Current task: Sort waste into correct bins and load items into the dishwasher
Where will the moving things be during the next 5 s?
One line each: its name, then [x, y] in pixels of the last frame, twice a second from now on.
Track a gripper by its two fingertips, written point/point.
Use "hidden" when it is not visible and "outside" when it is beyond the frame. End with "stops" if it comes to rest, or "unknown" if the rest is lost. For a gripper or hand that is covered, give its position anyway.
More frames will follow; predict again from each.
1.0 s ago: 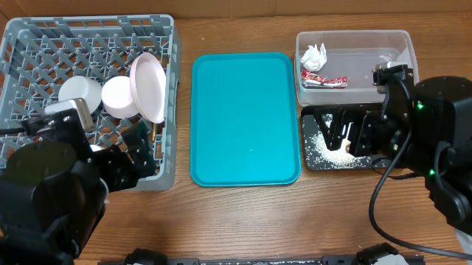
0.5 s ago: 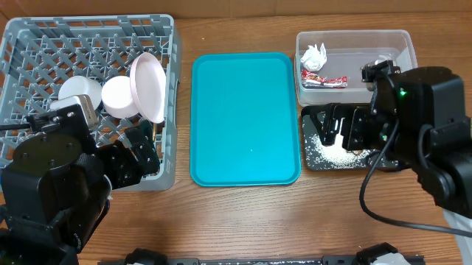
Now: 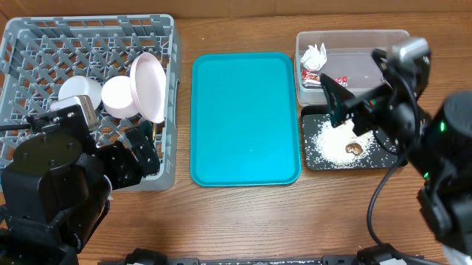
robot's left gripper: [97, 140]/[148, 125] [97, 140]/[149, 126] [97, 140]/[149, 126] [97, 140]/[149, 126] [97, 140]/[149, 126] [97, 140]/[149, 126] [82, 109]/[130, 91] [97, 133]/[143, 127] [107, 149]/[149, 144] [119, 153]/[158, 148] [124, 159]/[162, 153]
robot's right gripper: [323, 78]/[372, 55] [326, 140]/[368, 123] [342, 150]/[385, 139] [341, 149]/[383, 140] [338, 153]/[378, 144] stops

